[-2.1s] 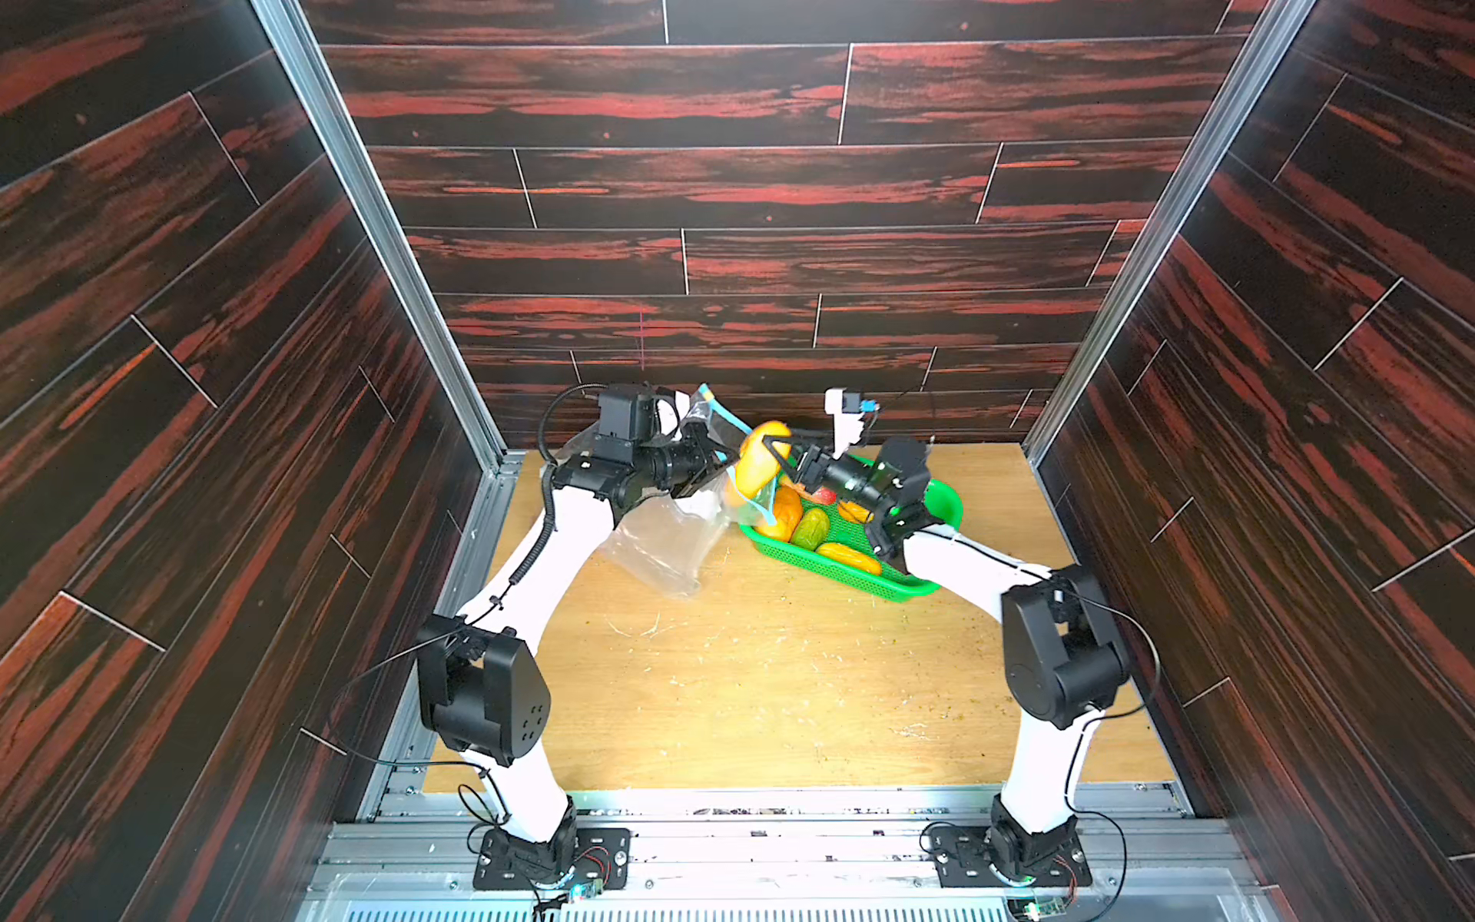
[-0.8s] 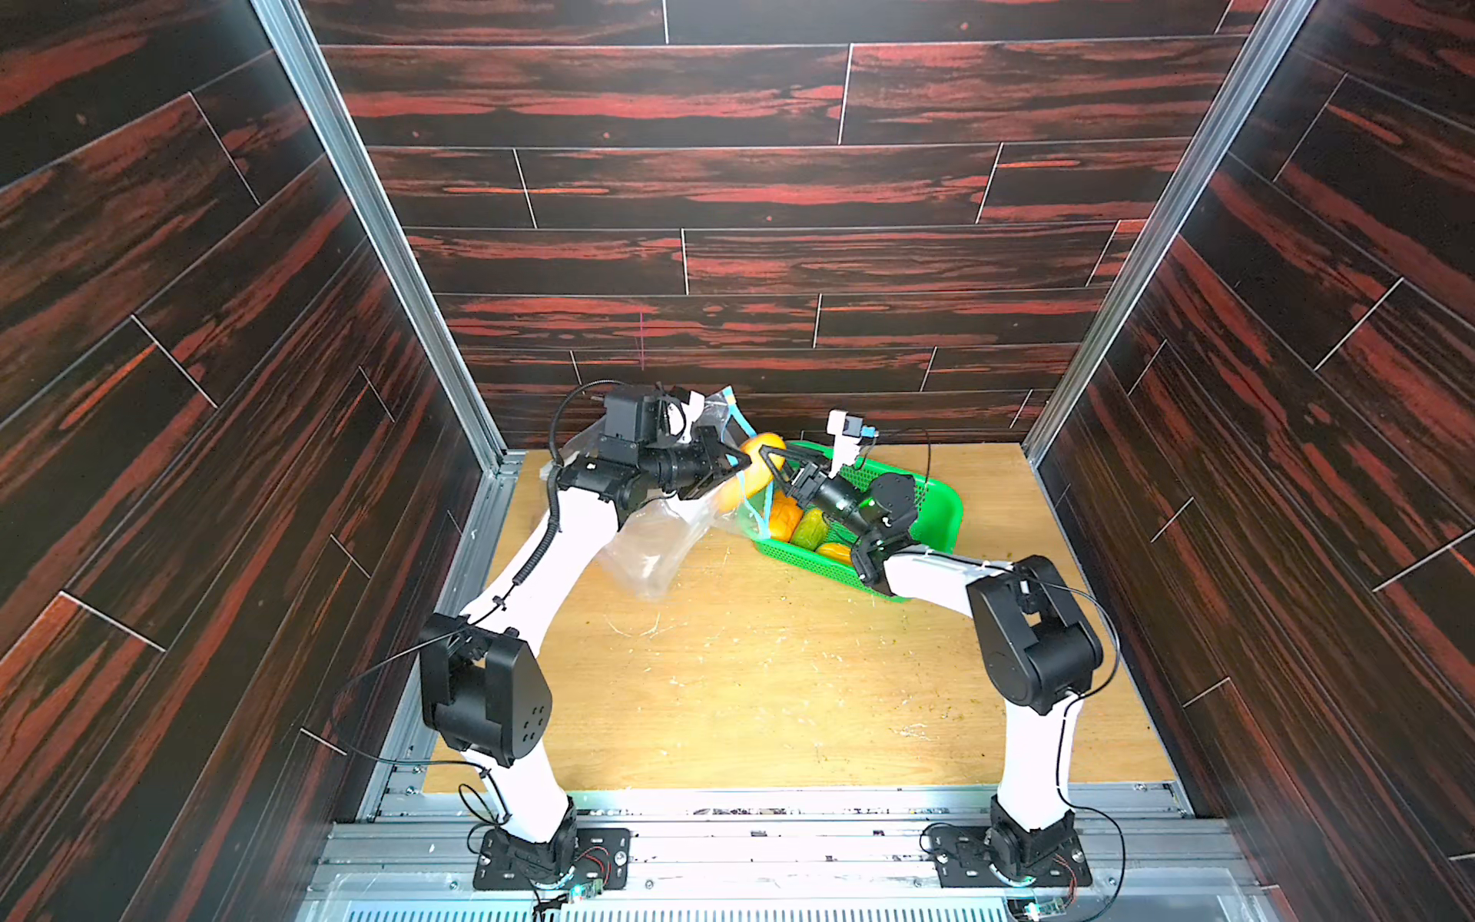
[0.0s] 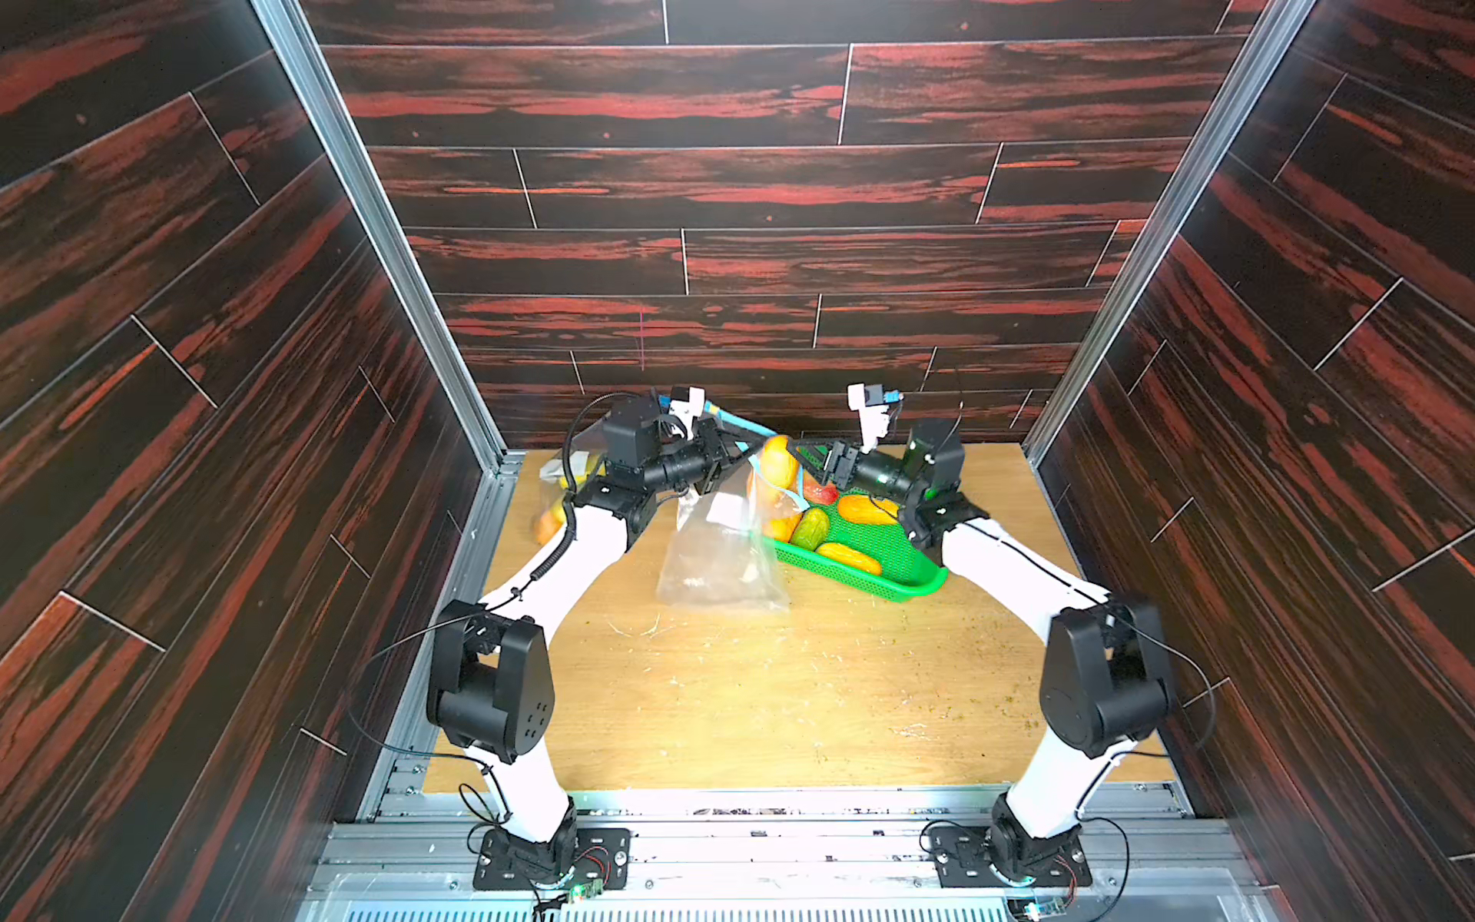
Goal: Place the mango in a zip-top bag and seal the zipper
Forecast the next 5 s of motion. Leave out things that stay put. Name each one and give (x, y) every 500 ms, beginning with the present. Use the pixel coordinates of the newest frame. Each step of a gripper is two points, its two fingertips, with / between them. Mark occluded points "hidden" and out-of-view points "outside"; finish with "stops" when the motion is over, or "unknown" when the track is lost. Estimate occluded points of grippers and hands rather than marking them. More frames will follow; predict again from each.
clear zip-top bag: (728, 519) (710, 518) (712, 516) (707, 519) (708, 519) (712, 516) (696, 506) (692, 497) stops
yellow-orange mango: (772, 470) (769, 479) (774, 477) (766, 482) (757, 478) (737, 530) (707, 556) (695, 537) (695, 519) stops
robot's left gripper: (761, 443)/(761, 442) (762, 438)/(762, 437) (762, 439)/(763, 439) (763, 446)/(763, 445) (762, 447)/(762, 446) (734, 456)/(735, 455) (702, 448)/(703, 448) (697, 421)/(697, 421) (723, 490)/(723, 490) (727, 483)/(727, 483) (713, 474)/(713, 474)
robot's right gripper: (787, 445)/(801, 442) (791, 476)/(805, 475) (797, 491)/(807, 495) (777, 505)/(784, 506) (776, 500)/(776, 500) (775, 477)/(776, 476) (745, 487)/(755, 483) (789, 480)/(812, 470) (839, 496)/(873, 496) (800, 509)/(831, 493) (779, 513)/(808, 493)

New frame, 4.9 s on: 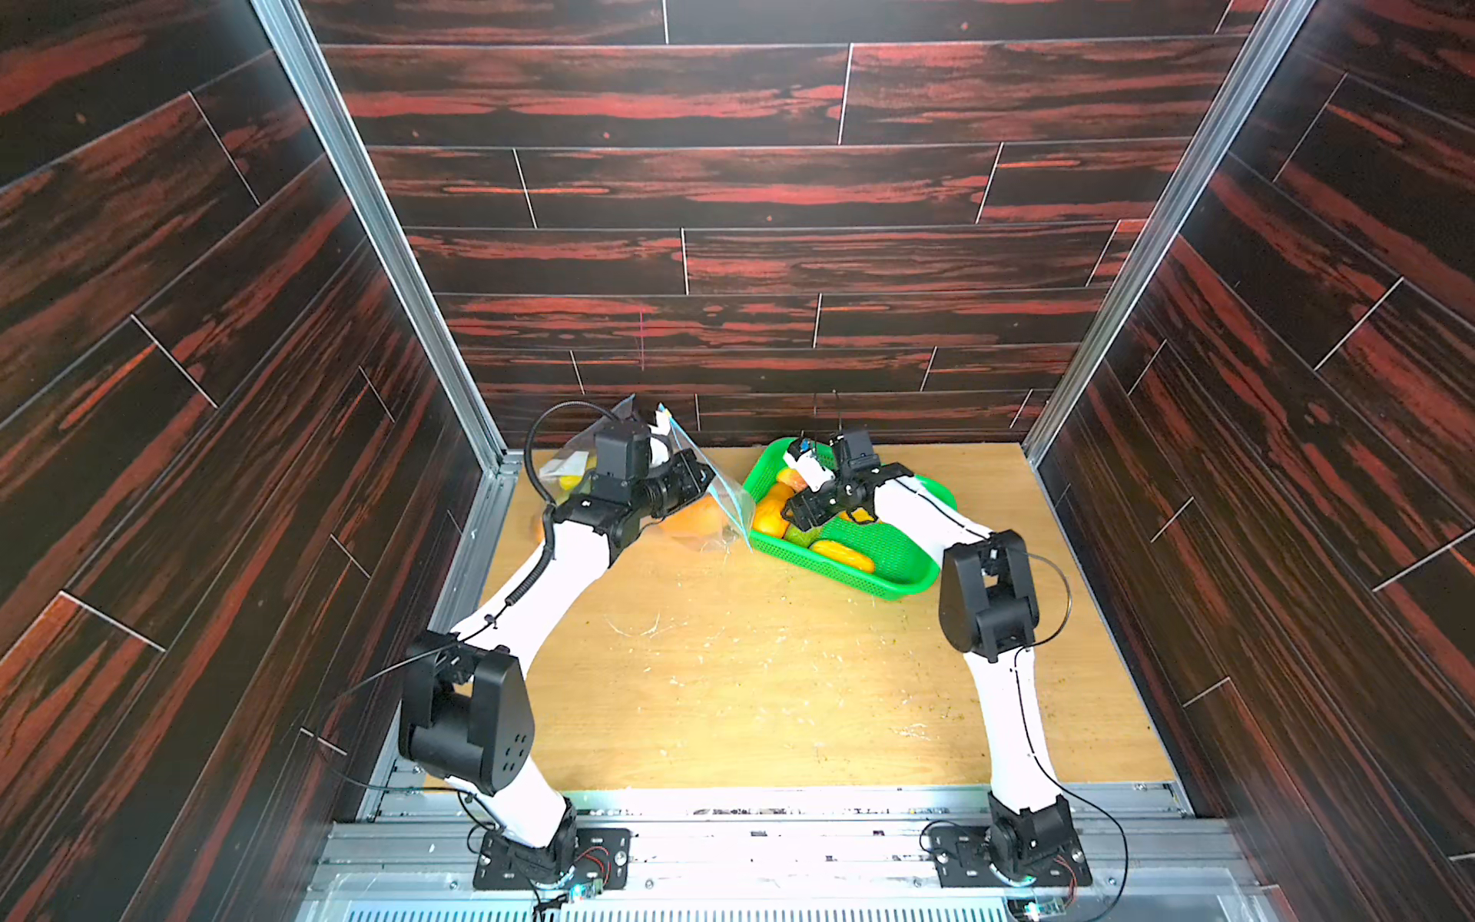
clear zip-top bag: (696, 493) (689, 493) (687, 496) (685, 500) (682, 499) (682, 498) (682, 496) (678, 509) (687, 528) stops
yellow-orange mango: (689, 519) (682, 519) (678, 519) (671, 516) (671, 517) (675, 519) (678, 519) (678, 556) (685, 579) stops
green-yellow mango: (804, 526) (816, 532) (821, 539) (814, 537) (783, 515) (726, 496) (717, 475) (721, 468) (756, 456) (721, 472) (712, 459)
robot's right gripper: (783, 514)/(811, 496) (791, 527)/(824, 513) (798, 538)/(837, 536) (802, 531)/(821, 536) (797, 469)/(816, 468) (714, 494)/(727, 480) (704, 473)/(719, 459) (706, 469)/(724, 453) (740, 458)/(761, 442) (704, 476)/(720, 459) (697, 460)/(716, 443)

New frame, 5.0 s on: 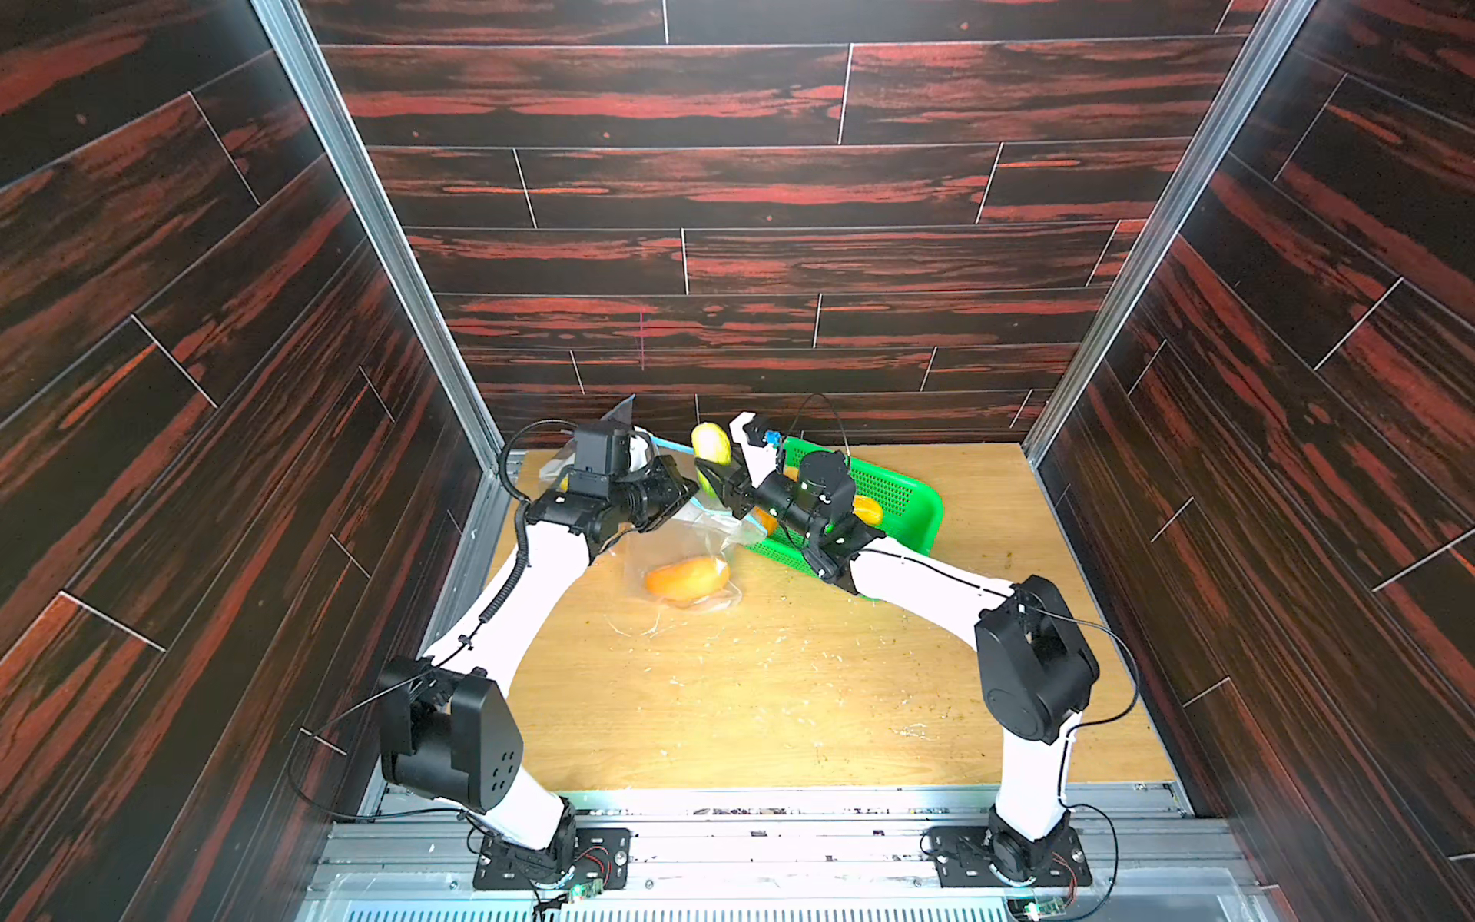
clear zip-top bag: (694, 532) (687, 532) (678, 526) (666, 516) (680, 525) (682, 513) (705, 502) stops
green-yellow mango: (712, 459) (708, 479) (705, 473) (694, 479) (667, 548) (664, 534) (691, 519) stops
robot's left gripper: (699, 488)/(699, 488) (693, 494)/(693, 494) (689, 482)/(690, 482) (686, 460)/(687, 459) (687, 472)/(688, 472) (681, 448)/(681, 447) (689, 474)/(690, 473) (699, 478)/(699, 478) stops
robot's right gripper: (697, 460)/(716, 443) (694, 496)/(718, 465) (696, 494)/(719, 458) (708, 492)/(731, 460) (703, 486)/(727, 466) (738, 466)/(741, 465) (754, 466)/(761, 464) (754, 481)/(782, 461) (791, 479)/(821, 494) (770, 495)/(794, 519) (762, 494)/(774, 511)

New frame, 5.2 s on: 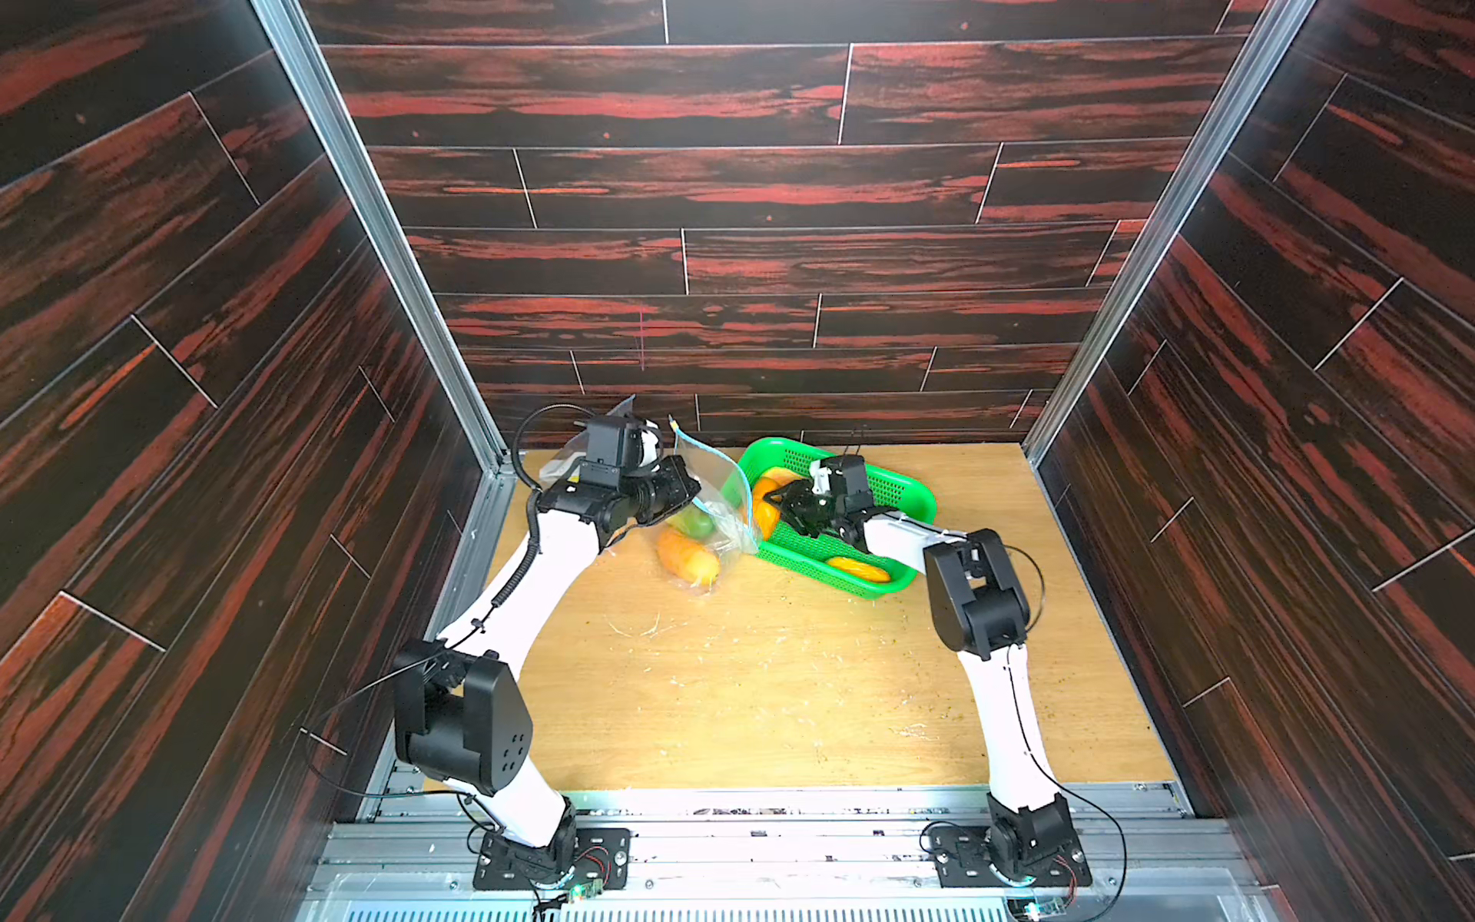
large orange mango: (765, 507) (769, 484) (753, 449) (725, 478) (702, 530) (692, 541) stops
robot's right gripper: (766, 497)/(776, 510) (789, 476)/(800, 485) (753, 445)/(770, 437) (728, 461)/(751, 449) (738, 454)/(770, 438) (826, 502)/(864, 499) (824, 548)/(867, 546) (819, 558)/(861, 567) (813, 547)/(855, 548) (831, 574)/(867, 554) (839, 574)/(864, 559)

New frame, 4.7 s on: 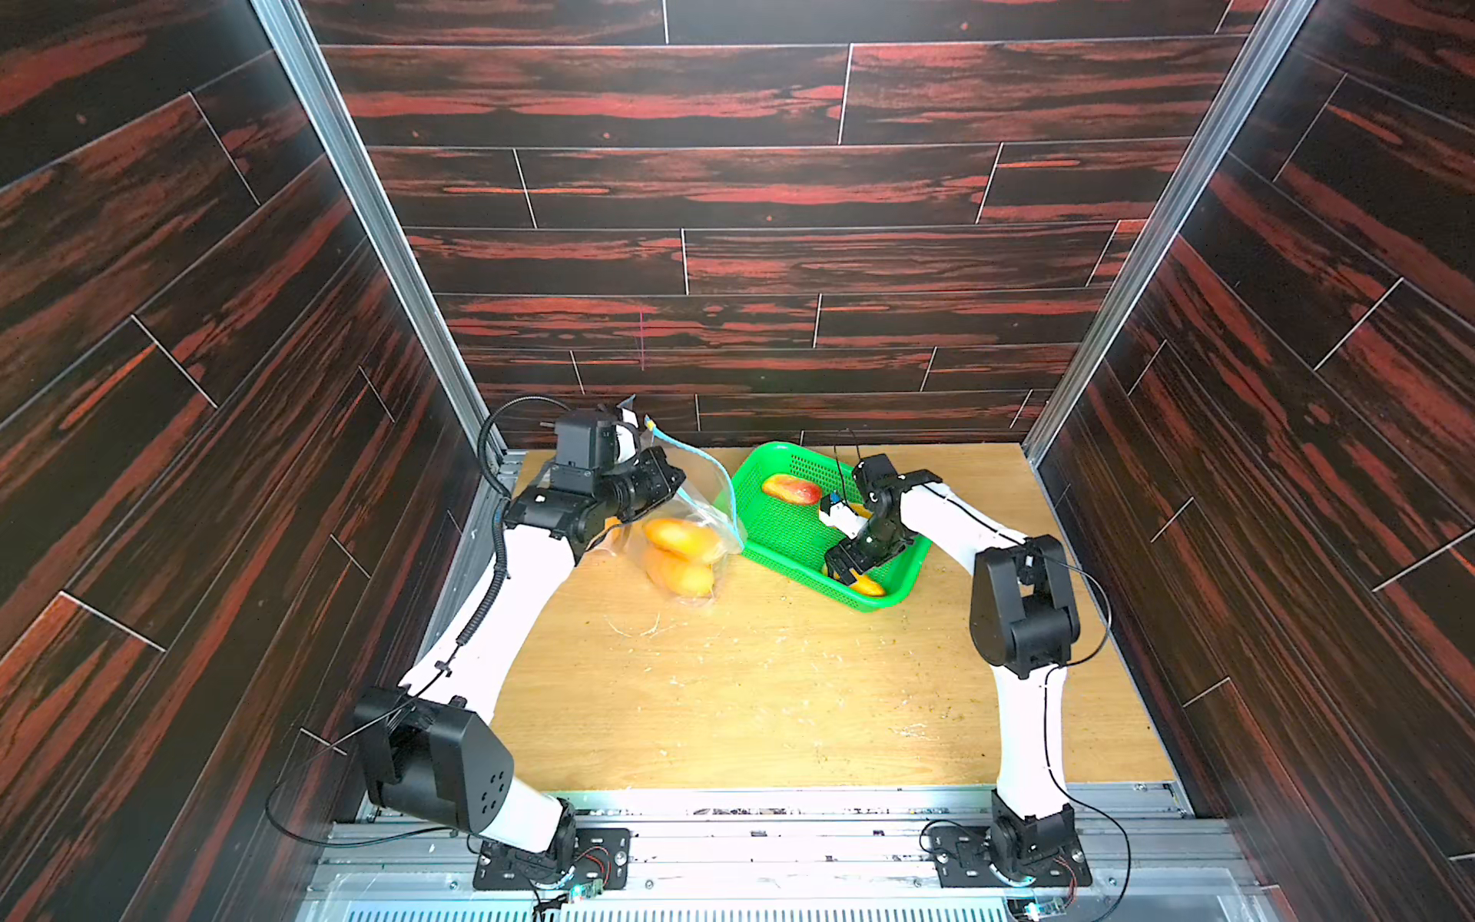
slim yellow mango: (860, 579) (865, 571) (795, 499) (718, 474) (711, 500) (719, 512) (729, 506) (724, 514) stops
golden yellow mango: (848, 512) (846, 514) (848, 516) hidden hidden (848, 516) (848, 516) (844, 509) (831, 469) (766, 435) (711, 447)
robot's right gripper: (832, 582)/(866, 561) (844, 564)/(855, 558) (790, 471)/(805, 465) (691, 446)/(702, 435) (685, 452)/(708, 425) (812, 431)/(847, 424) (836, 530)/(875, 517) (831, 525)/(866, 505) (834, 522)/(850, 514) (754, 444)/(765, 429) (696, 453)/(707, 439)

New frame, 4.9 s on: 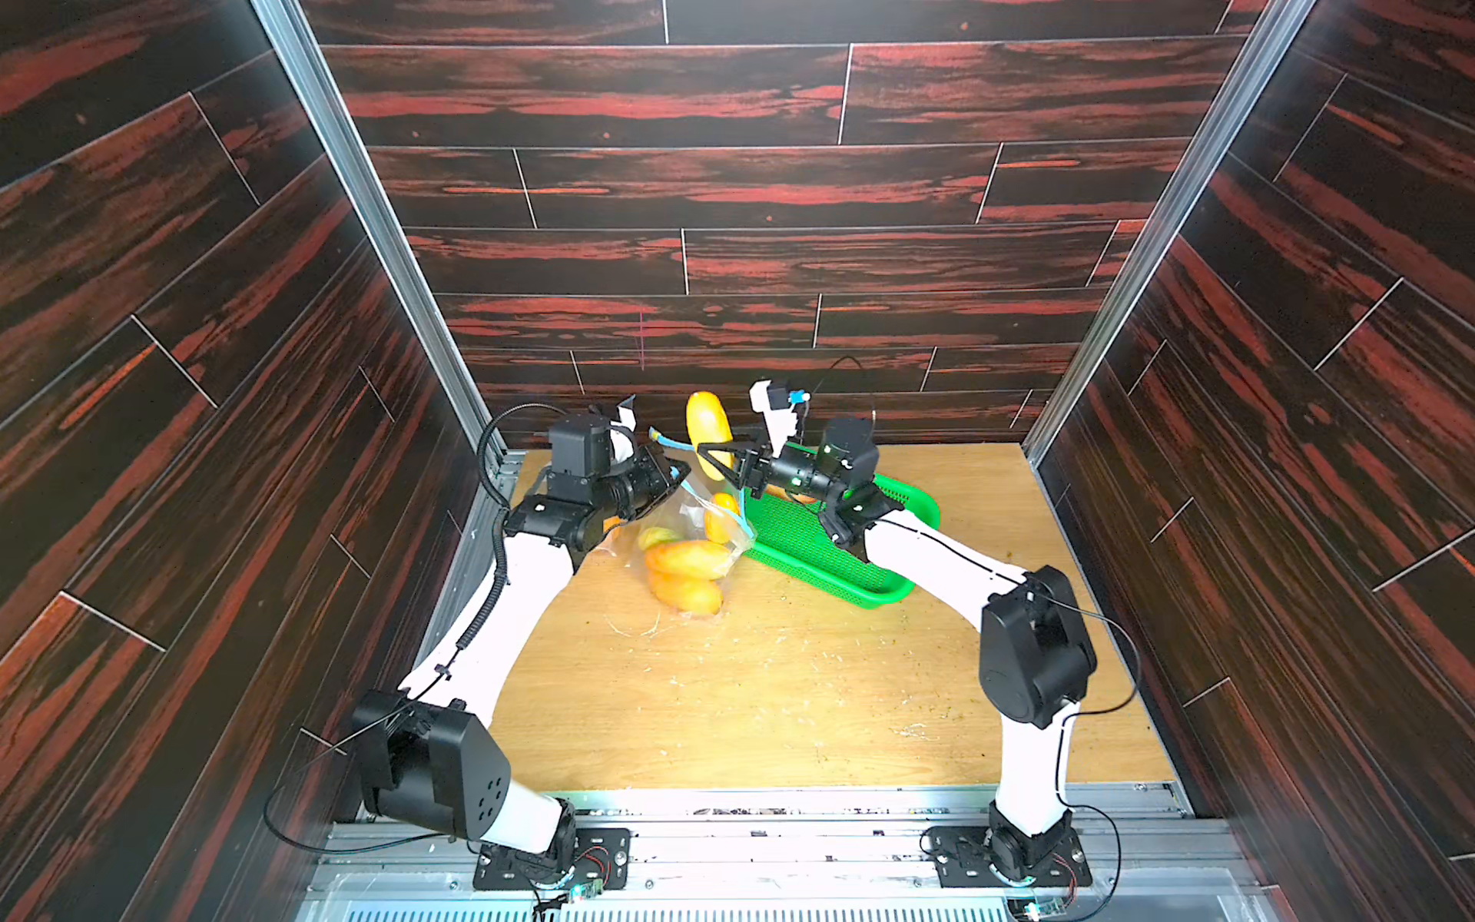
large orange mango: (689, 558) (689, 558) (685, 553) (673, 568) (668, 575) stops
slim yellow mango: (721, 521) (724, 523) (721, 521) (718, 540) (710, 547) (701, 553) stops
golden yellow mango: (710, 436) (717, 491) (721, 484) (708, 520) (685, 534) (661, 549) stops
red-orange mango: (793, 489) hidden (793, 489) (793, 488) (788, 485) (784, 482) (775, 482) (773, 485) (751, 490) (722, 495) (699, 498)
robot's left gripper: (688, 468)/(688, 467) (688, 468)/(689, 468) (686, 460)/(686, 460) (677, 495)/(677, 495) stops
robot's right gripper: (699, 447)/(708, 435) (688, 465)/(706, 442) (756, 424)/(783, 411) (787, 479)/(823, 478) (783, 479)/(819, 472) (777, 496)/(813, 489) (780, 495)/(813, 486) (774, 501)/(798, 491) (787, 481)/(809, 466) (729, 525)/(744, 497) (710, 510)/(726, 484)

